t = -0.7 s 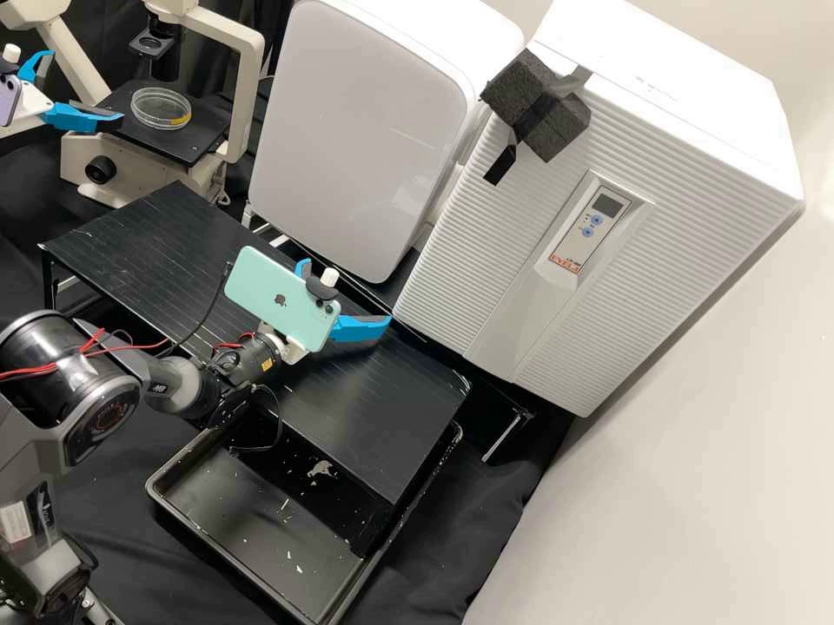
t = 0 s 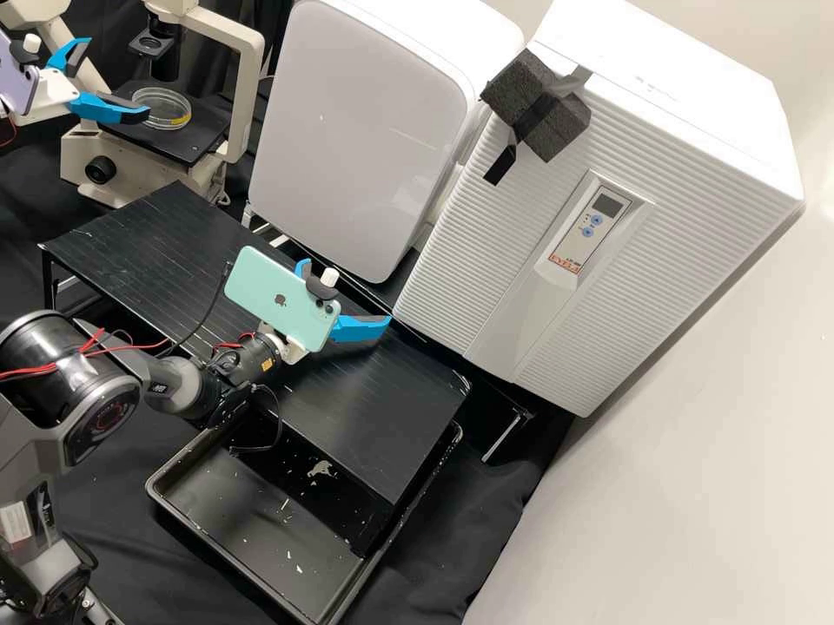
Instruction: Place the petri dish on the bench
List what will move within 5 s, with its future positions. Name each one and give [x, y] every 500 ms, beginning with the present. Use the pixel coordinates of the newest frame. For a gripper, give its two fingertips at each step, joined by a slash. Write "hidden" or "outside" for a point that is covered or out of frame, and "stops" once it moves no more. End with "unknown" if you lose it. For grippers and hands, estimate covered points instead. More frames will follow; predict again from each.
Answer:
clear petri dish: [162, 108] [162, 108] [162, 108] [162, 108] [162, 108] [162, 108] [162, 108] [166, 126] [176, 154] [206, 217] [224, 264]
left gripper: [91, 39]/[150, 111] [108, 52]/[163, 118] [125, 65]/[176, 126] [137, 74]/[184, 131] [139, 78]/[185, 130] [143, 80]/[183, 126] [147, 82]/[181, 122] [155, 99]/[183, 140] [171, 124]/[189, 170] [215, 184]/[206, 241] [242, 233]/[219, 287]

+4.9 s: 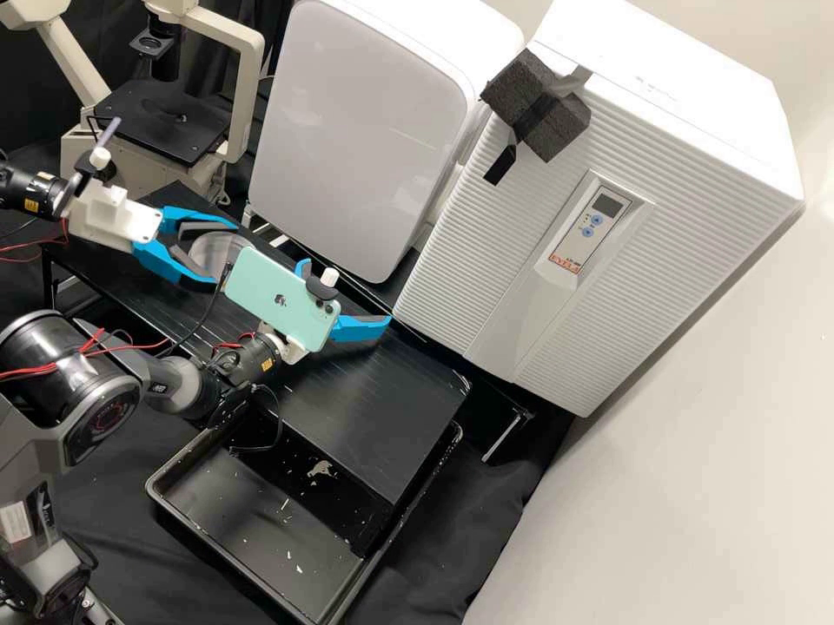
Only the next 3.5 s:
clear petri dish: [222, 259] [234, 284] [245, 300] [253, 304] stops
left gripper: [240, 228]/[218, 281] [250, 252]/[225, 310] [260, 267]/[234, 326] [267, 268]/[245, 324] [270, 267]/[248, 323] [263, 255]/[236, 318] [211, 199]/[201, 275] [171, 142]/[190, 229]

